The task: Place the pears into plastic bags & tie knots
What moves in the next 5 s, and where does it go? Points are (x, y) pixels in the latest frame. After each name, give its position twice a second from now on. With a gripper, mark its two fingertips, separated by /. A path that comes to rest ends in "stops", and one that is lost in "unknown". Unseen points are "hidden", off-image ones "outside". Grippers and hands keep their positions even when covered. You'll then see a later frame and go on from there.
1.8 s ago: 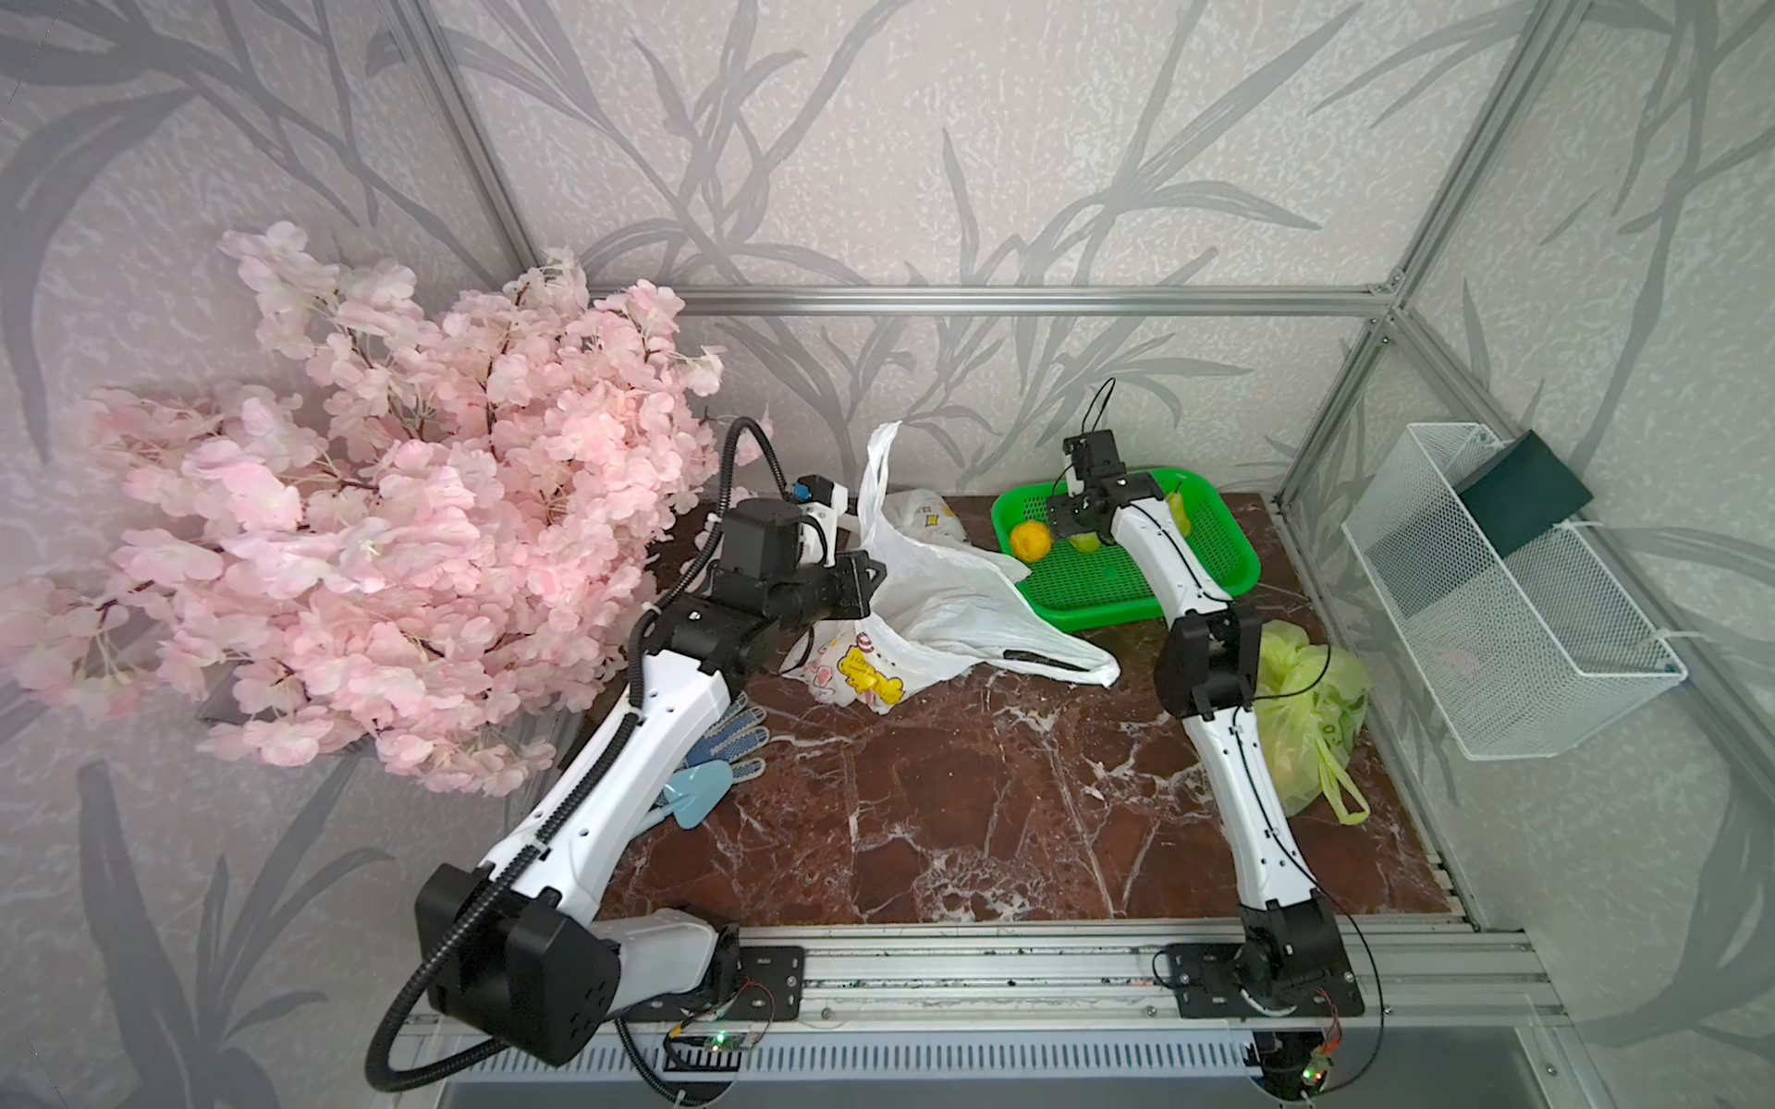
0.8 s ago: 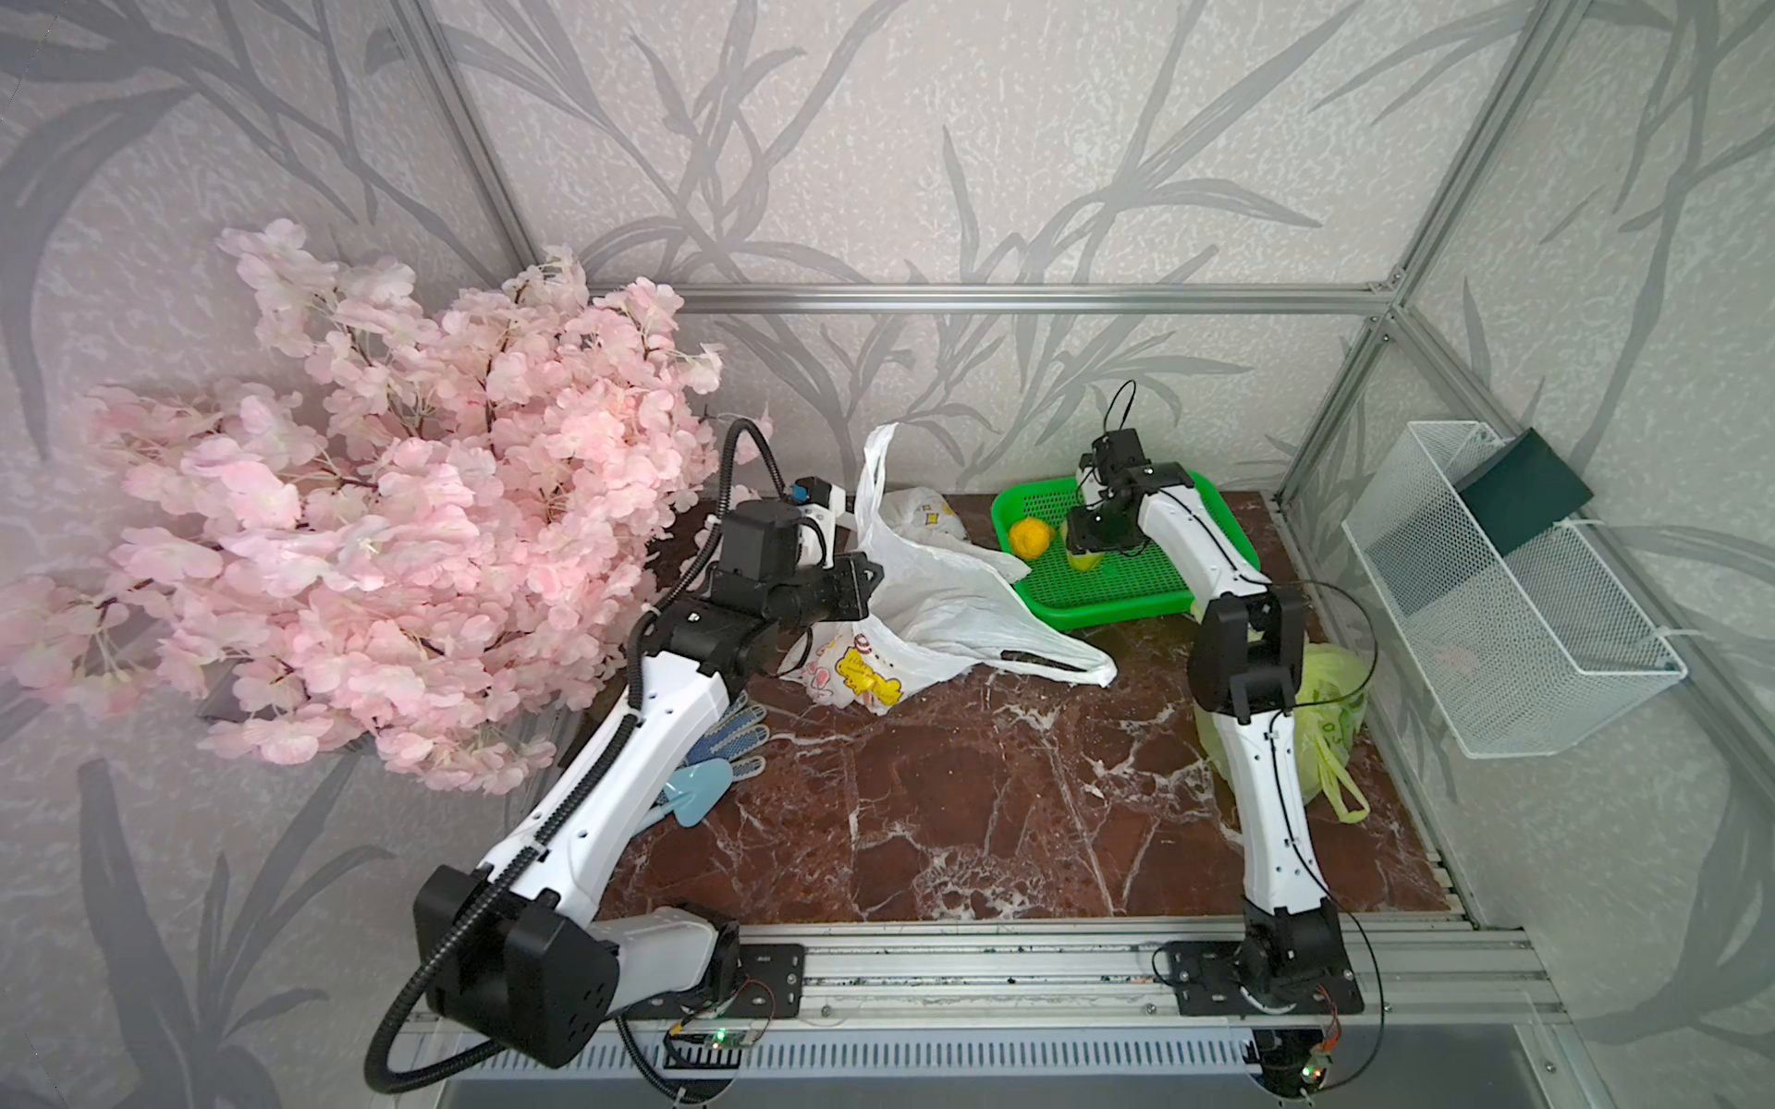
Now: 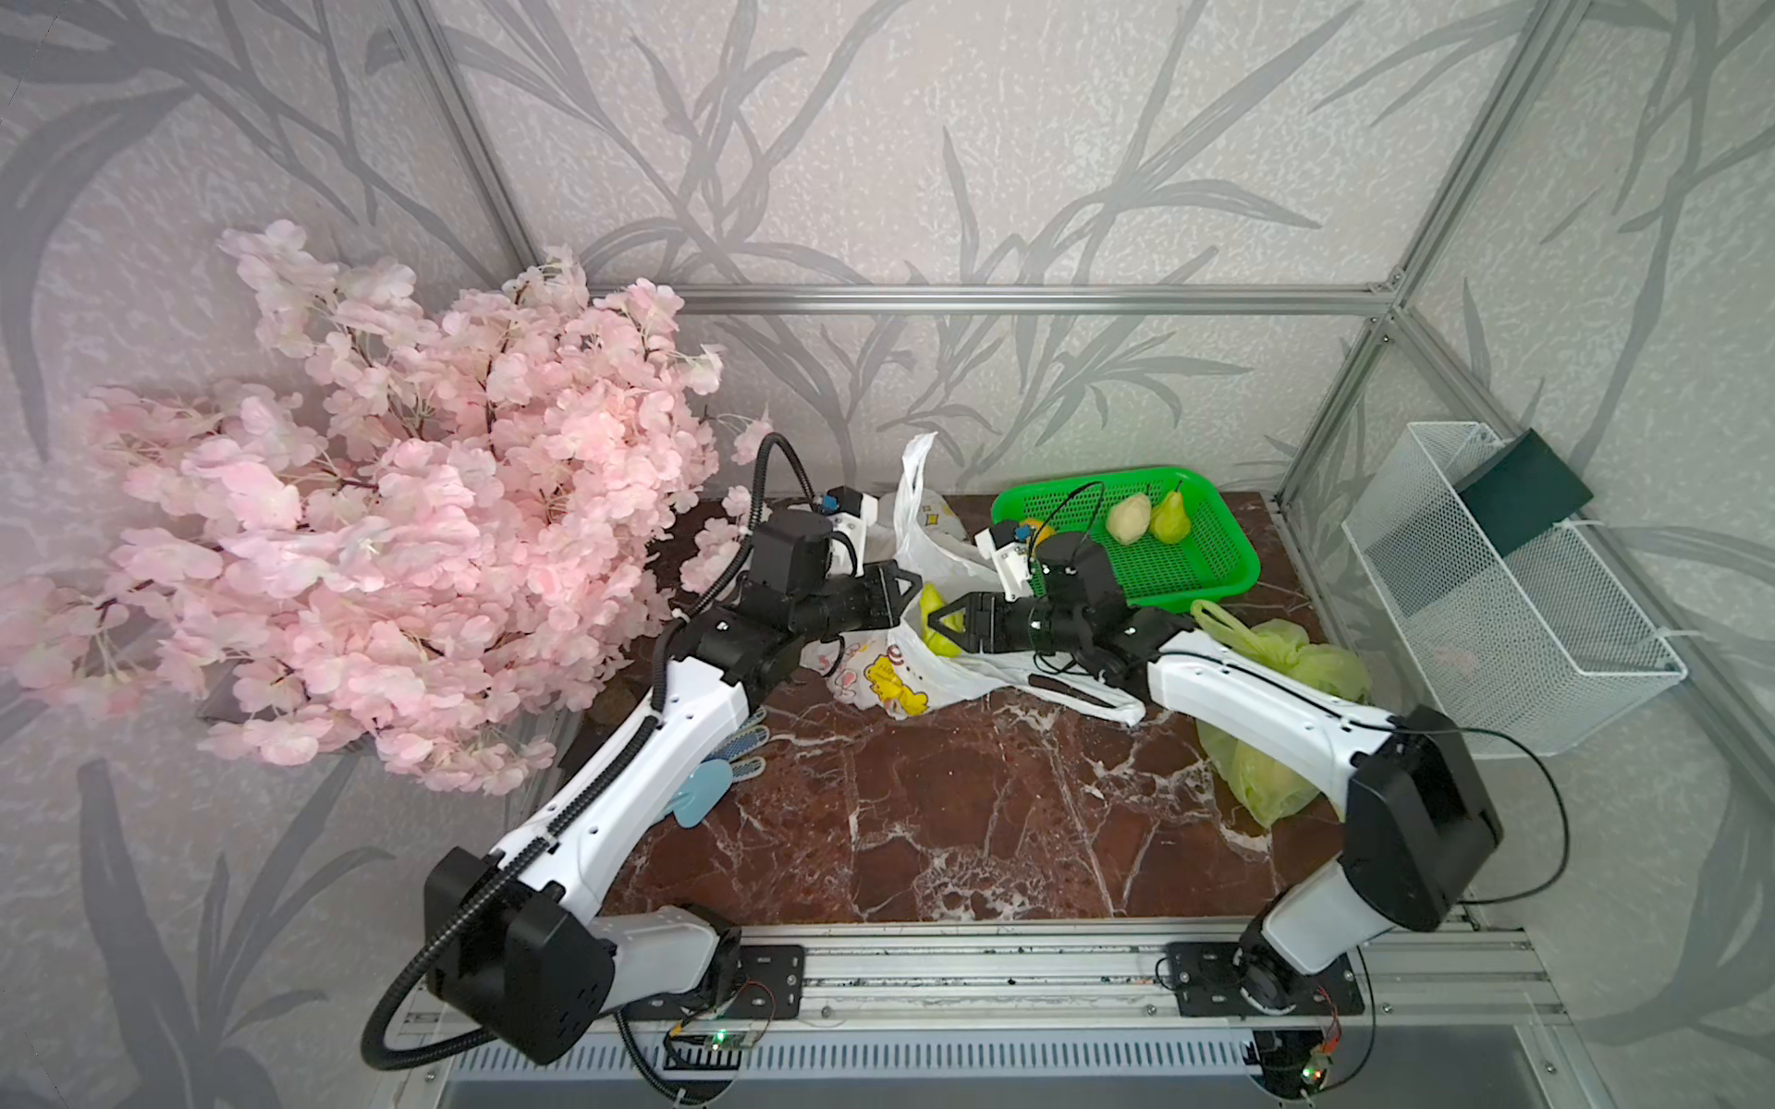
white plastic bag with yellow print: (943, 621) (957, 621) (956, 655) (954, 662) (955, 660) (956, 656) (958, 654) (962, 654) stops
green pear: (940, 627) (951, 610) (962, 680) (962, 682) hidden hidden hidden hidden (962, 676) stops
orange-yellow pear: (1032, 541) hidden (1032, 541) (1030, 541) (1003, 579) (971, 628) (950, 657) stops
robot's left gripper: (919, 583)/(921, 583) (931, 589)/(932, 589) (895, 623)/(896, 623) (891, 626)/(893, 625) (892, 625)/(893, 624) (900, 613)/(902, 613) (909, 611)/(911, 611) (906, 618)/(907, 618) (917, 620)/(918, 620) stops
robot's right gripper: (932, 618)/(955, 619) (952, 623)/(996, 612) (1012, 516)/(1056, 518) (1024, 528)/(1068, 535) (1032, 533)/(1048, 534) (1007, 554)/(1023, 552) (958, 650)/(980, 650) (1049, 541)/(1082, 549) (1102, 555)/(1143, 568) (1093, 566)/(1111, 571) (1108, 534)/(1153, 545)

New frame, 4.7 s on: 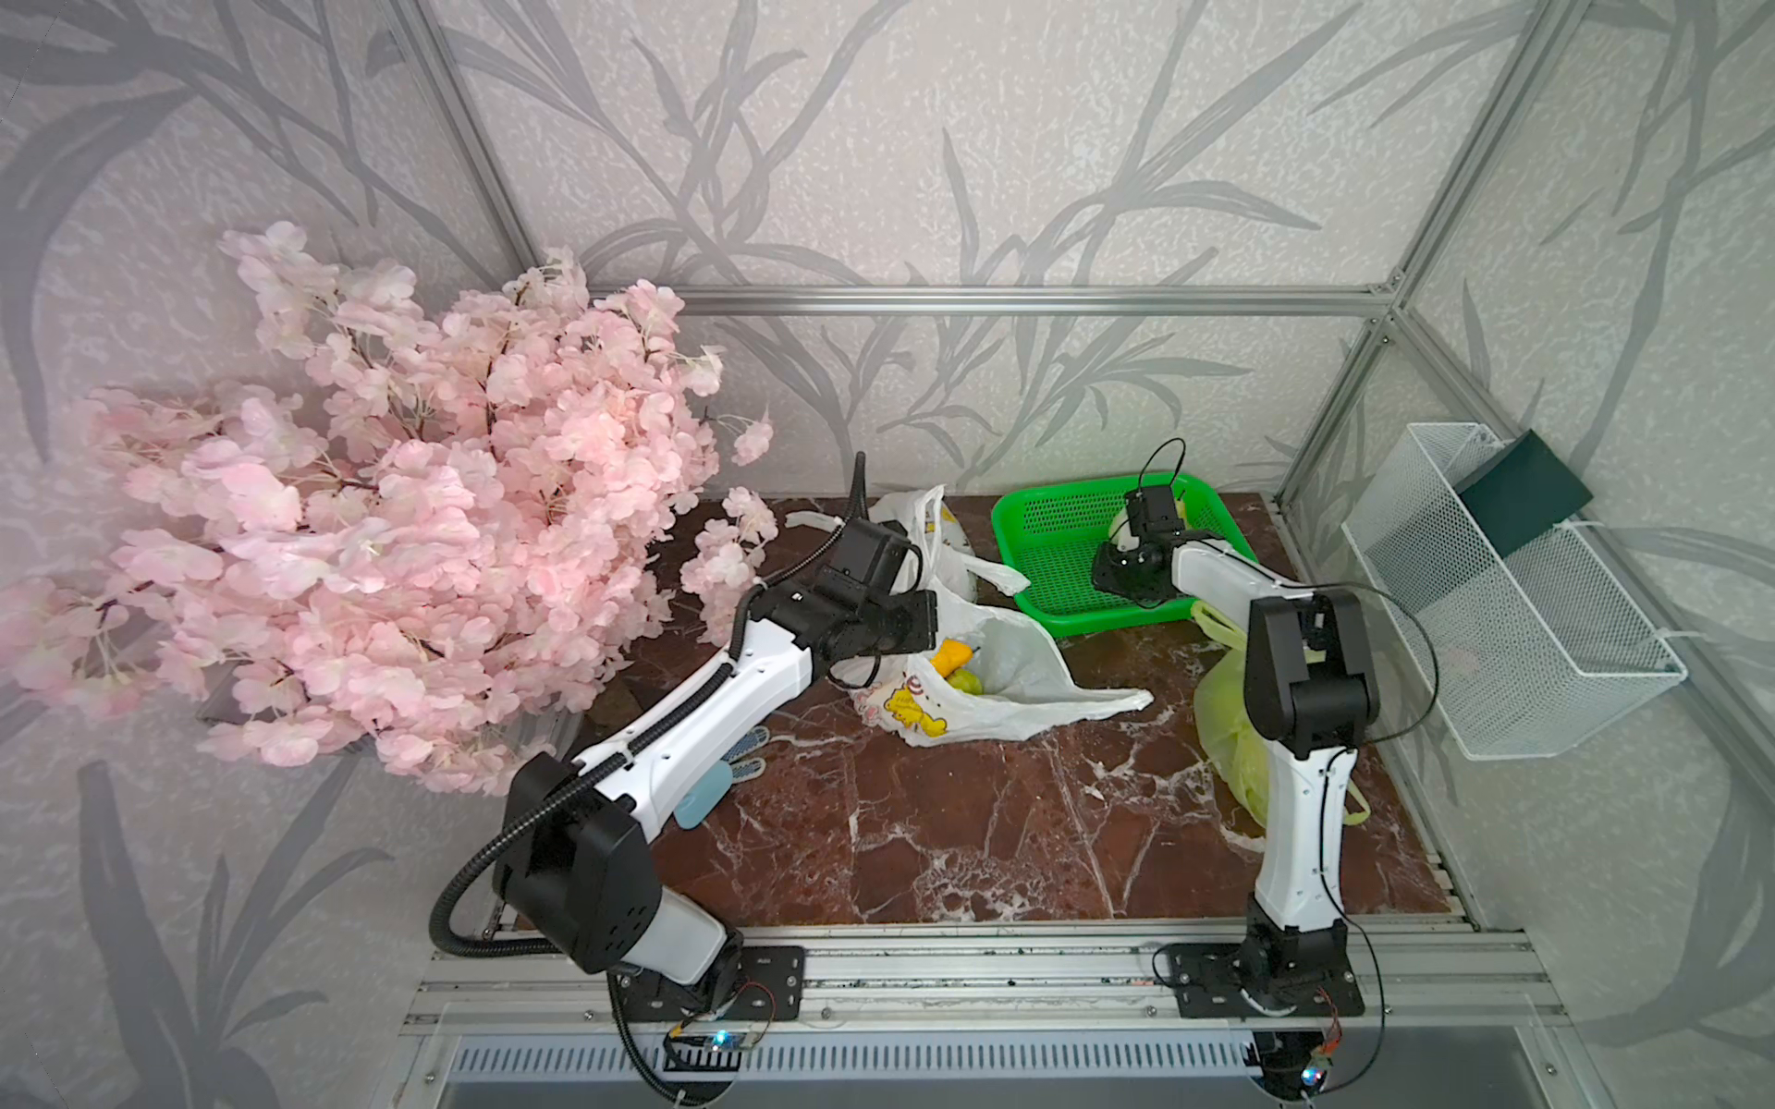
pale cream pear: (1129, 524) (1123, 524) hidden (1029, 532) (992, 618) (993, 685) (1001, 704) (998, 707) (998, 707) hidden (993, 704)
yellow-green pear: (1170, 518) hidden hidden hidden (1170, 521) hidden (1170, 527) (1168, 530) (1135, 530) (1020, 616) hidden
robot's right gripper: (1096, 575)/(1113, 580) (1120, 518)/(1167, 530) (1103, 526)/(1136, 537) (1054, 527)/(1087, 531) (962, 677)/(989, 665) (972, 635)/(1017, 613) (1147, 520)/(1200, 533) (1149, 510)/(1194, 520) (1138, 525)/(1165, 530) (1004, 598)/(1030, 593) (918, 656)/(962, 636)

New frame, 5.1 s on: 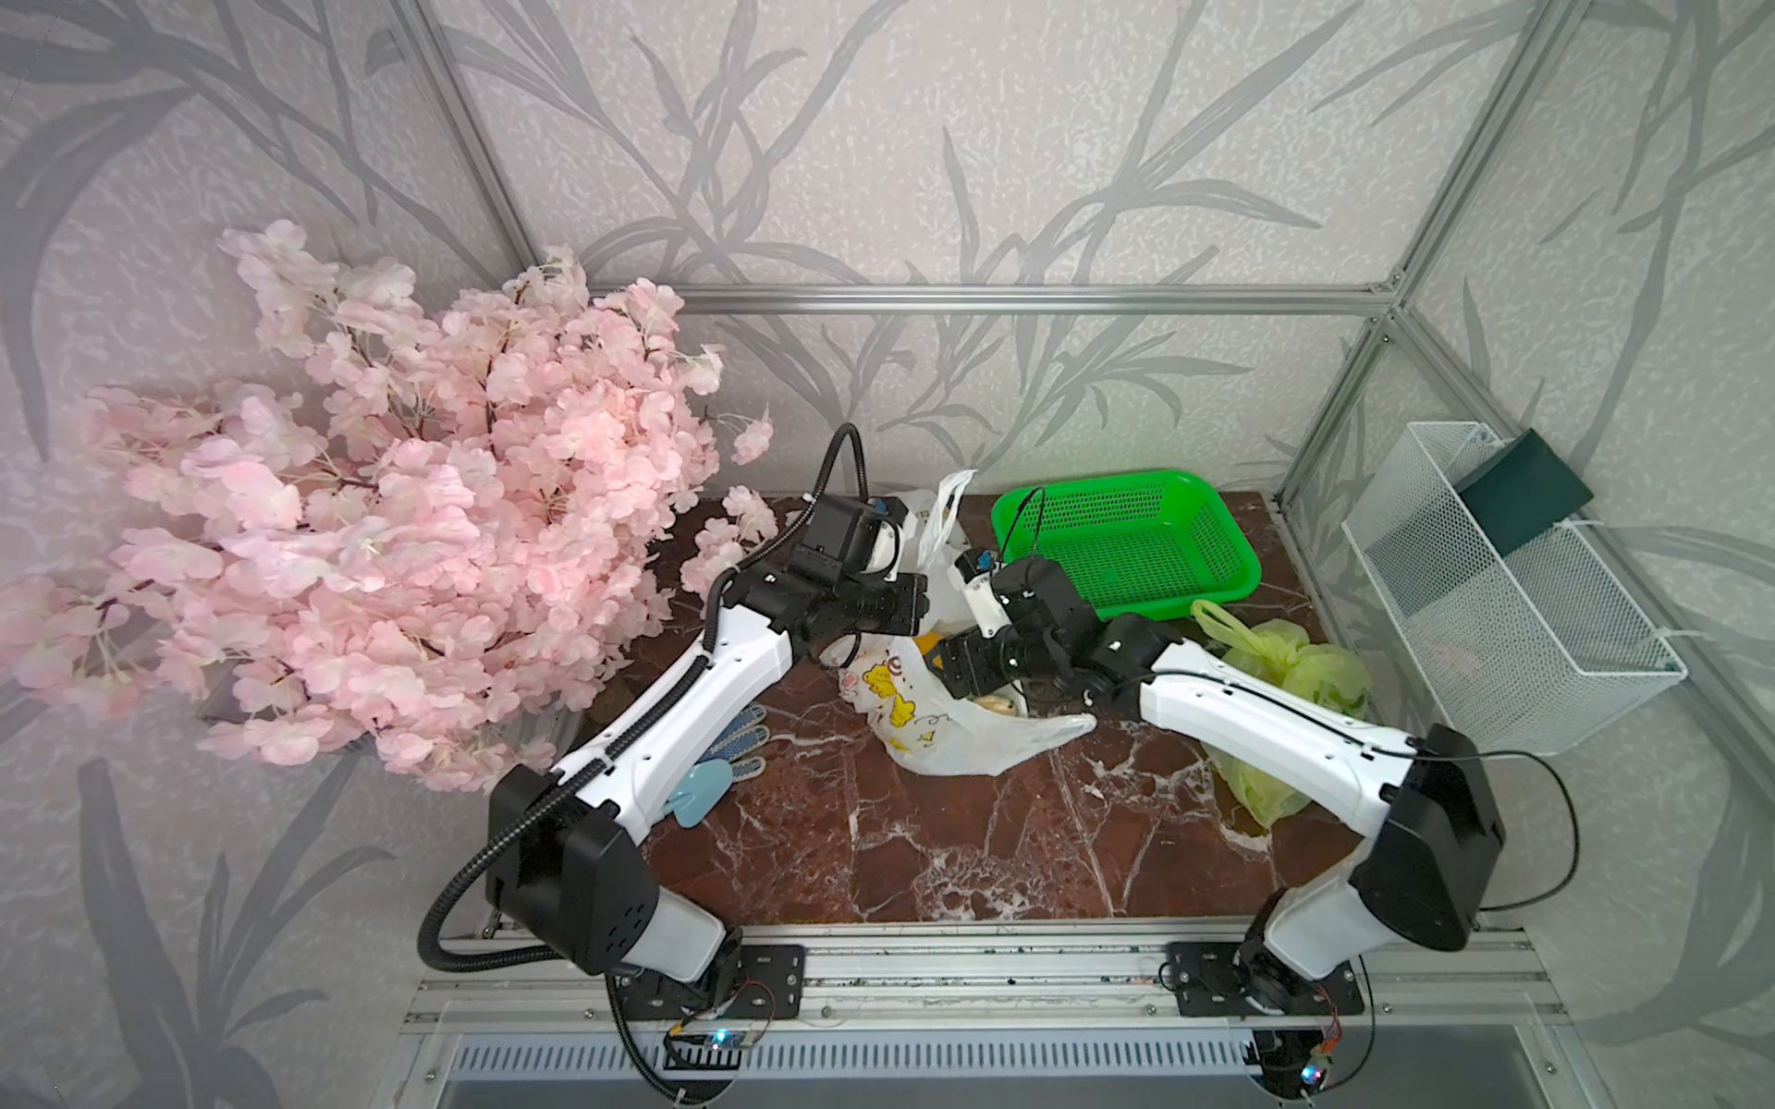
white plastic bag with yellow print: (949, 665) (937, 668) (939, 665) (945, 652) (1006, 649) stops
robot's left gripper: (924, 605)/(925, 605) (915, 601)/(917, 601) (914, 604)/(916, 604) (892, 594)/(894, 594) (937, 640)/(939, 641) (945, 620)/(946, 620) (954, 627)/(955, 628) (894, 600)/(946, 622) (950, 557)/(990, 598) (994, 564)/(994, 566) (971, 568)/(972, 569)
robot's right gripper: (929, 658)/(976, 637) (1082, 687)/(1143, 692) (1054, 730)/(1103, 741) (1044, 610)/(1046, 611) (1083, 474)/(1086, 475) (1036, 478)/(1085, 464) (921, 523)/(965, 509) (919, 500)/(923, 498) (920, 515)/(923, 515) (942, 497)/(966, 499) (1095, 557)/(1150, 552)

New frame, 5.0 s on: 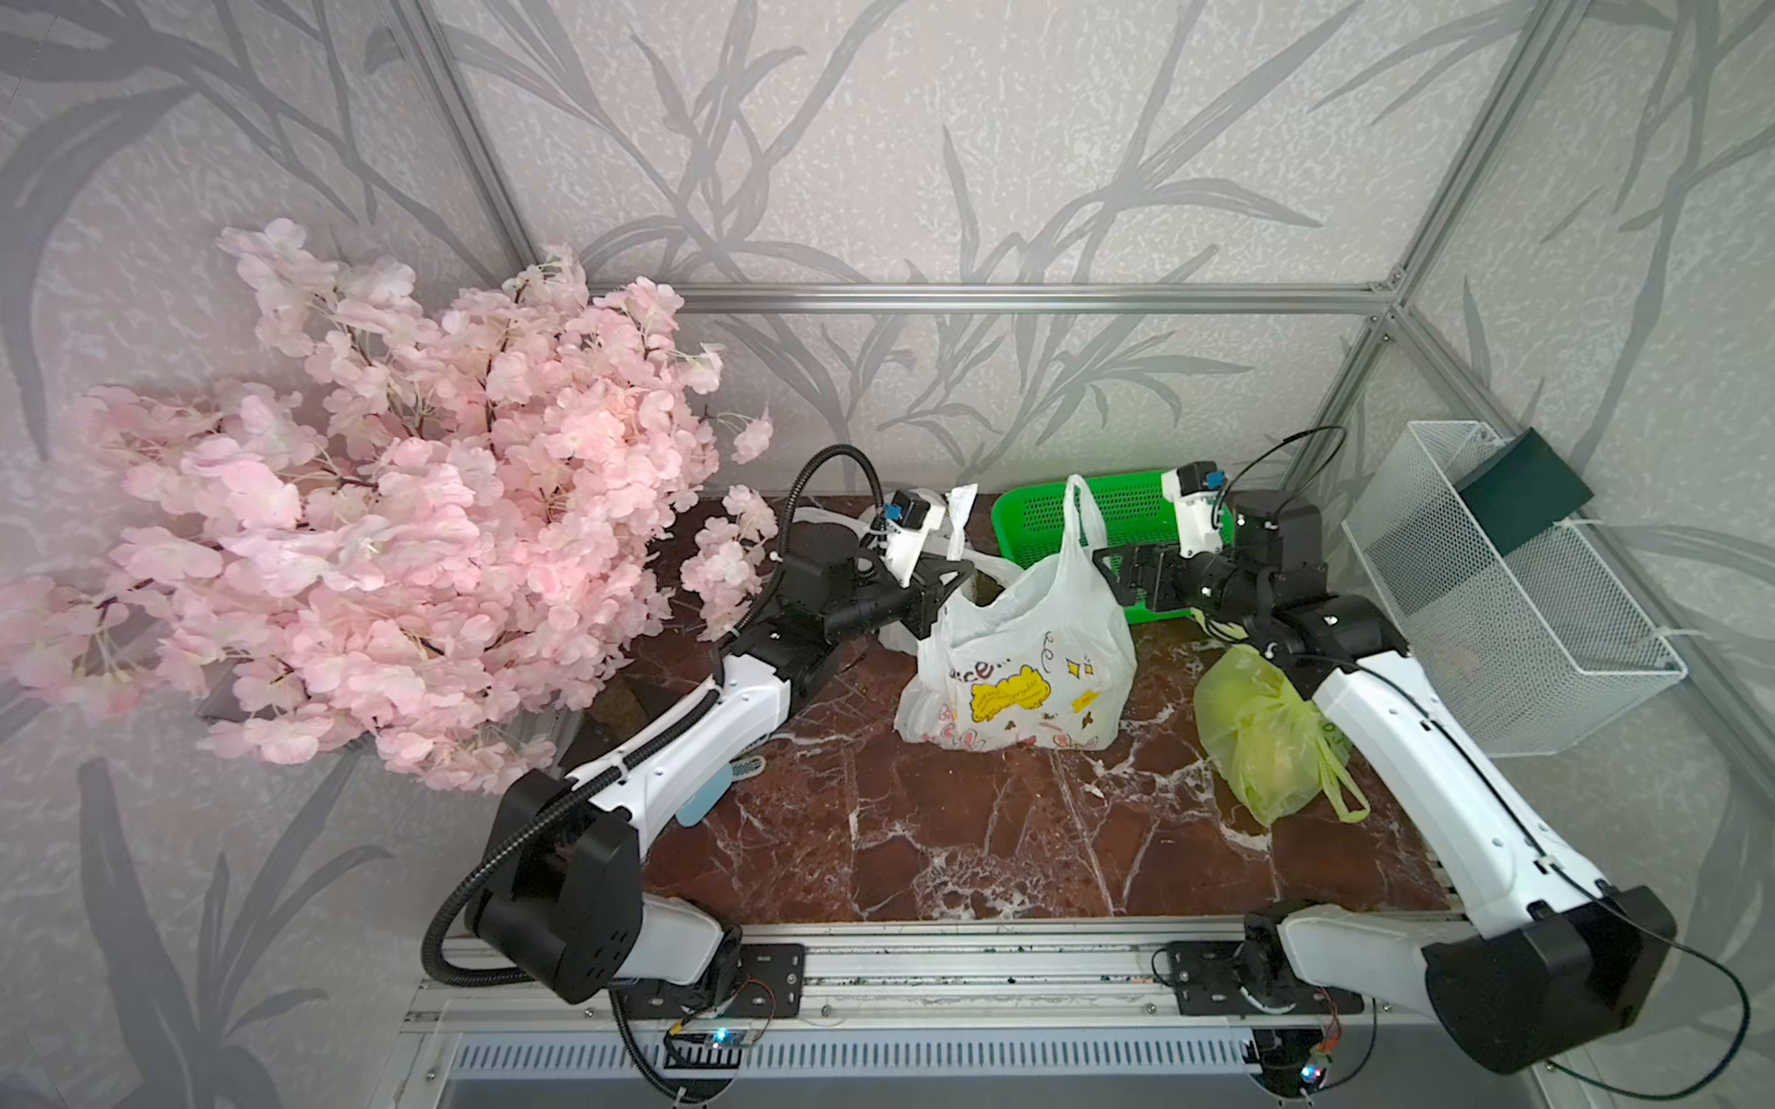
robot's right gripper: (1095, 557)/(1150, 552) (1054, 553)/(1107, 536) (1058, 552)/(1070, 546) (1020, 573)/(1021, 571) (988, 596)/(989, 594) (979, 609)/(980, 607) (1008, 585)/(1035, 557) (1023, 518)/(1052, 522) (998, 525)/(1011, 531) (999, 514)/(1000, 515) (1000, 539)/(1001, 539)

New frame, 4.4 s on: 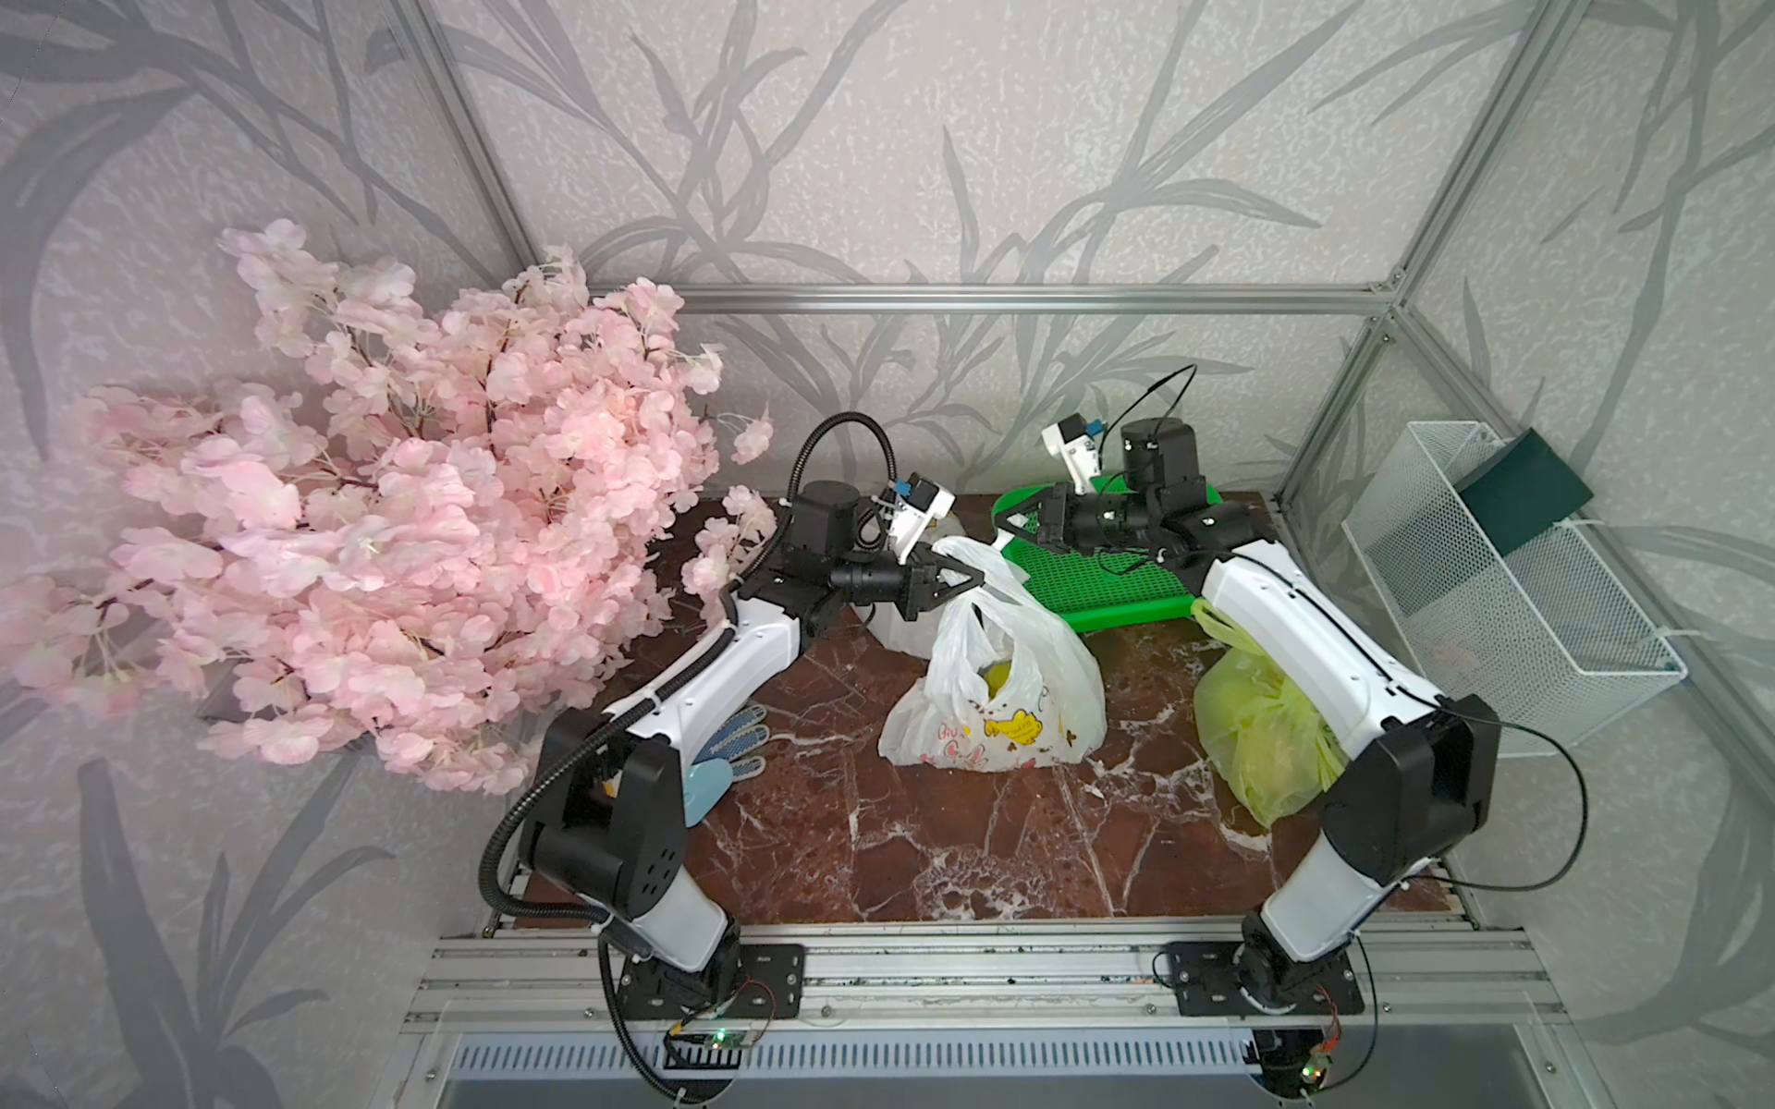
white plastic bag with yellow print: (996, 668) (997, 675) (998, 681) (996, 688) (996, 690) (997, 690) (998, 690) (998, 690) (996, 690) (993, 704) (990, 729)
robot's left gripper: (979, 575)/(982, 578) (980, 578)/(981, 579) (989, 600)/(990, 601) (968, 617)/(975, 623) (980, 615)/(989, 623) (994, 623)/(995, 624) (992, 613)/(993, 614) (991, 614)/(992, 615) (977, 613)/(985, 624) (975, 641)/(982, 648) (1021, 691)/(1022, 692)
robot's right gripper: (998, 519)/(999, 519) (1002, 522)/(1003, 522) (975, 660)/(976, 660) (979, 656)/(980, 655) (967, 670)/(968, 669) (973, 676)/(978, 668) (987, 642)/(1012, 600) (980, 646)/(997, 614) (989, 636)/(993, 629) (999, 624)/(1001, 621) (975, 621)/(977, 619)

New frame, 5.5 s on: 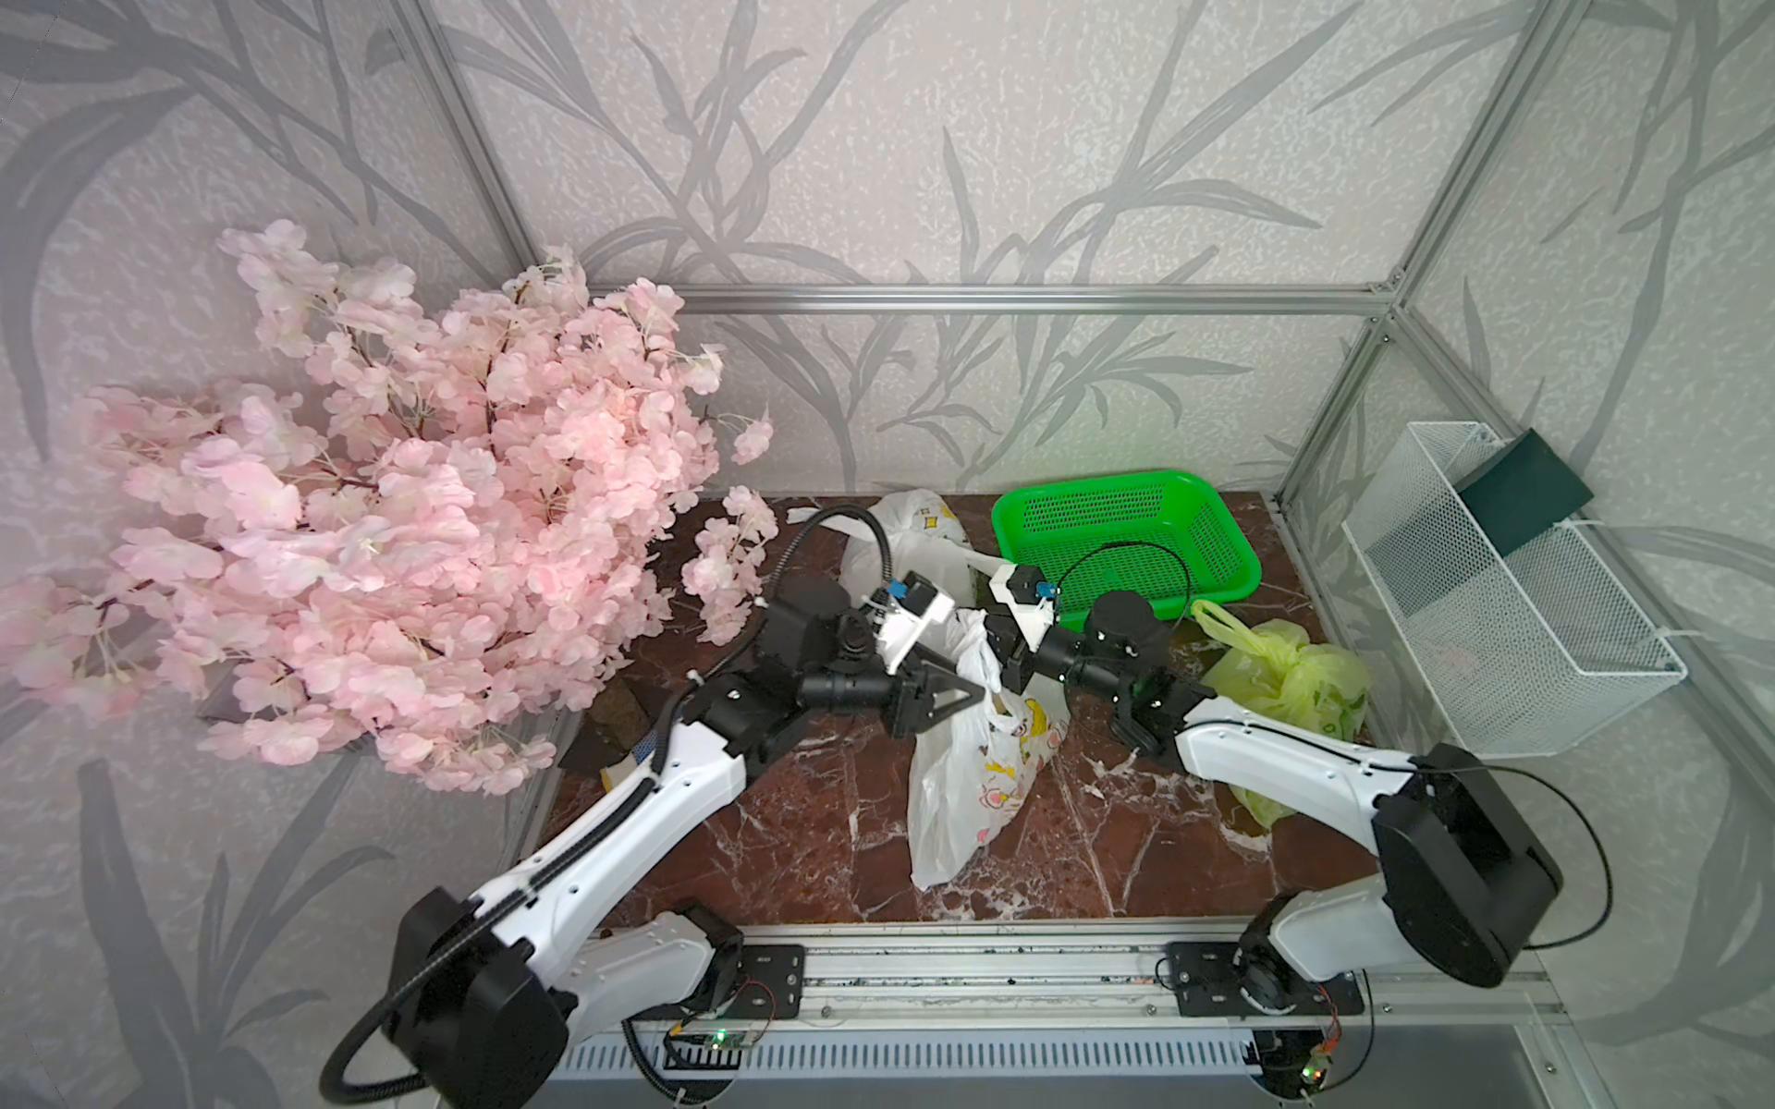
white plastic bag with yellow print: (982, 743) (960, 725) (954, 711) (952, 715) (951, 718) (951, 714) (949, 710) (949, 710) (950, 708) (972, 710) (1006, 714)
robot's left gripper: (966, 674)/(979, 691) (933, 621)/(947, 629) (923, 620)/(939, 632) (934, 612)/(950, 623) (941, 610)/(953, 618) (949, 617)/(950, 618) (928, 609)/(930, 609) (928, 607)/(930, 608) (928, 610)/(930, 610) (874, 619)/(876, 620) (844, 673)/(845, 673)
robot's right gripper: (960, 614)/(961, 612) (954, 594)/(955, 592) (962, 586)/(963, 585) (957, 592)/(958, 591) (955, 594)/(955, 593) (954, 594)/(957, 590) (1024, 605)/(1038, 600) (986, 644)/(1007, 638) (974, 634)/(975, 634) (1074, 634)/(1075, 634) (1142, 663)/(1143, 663)

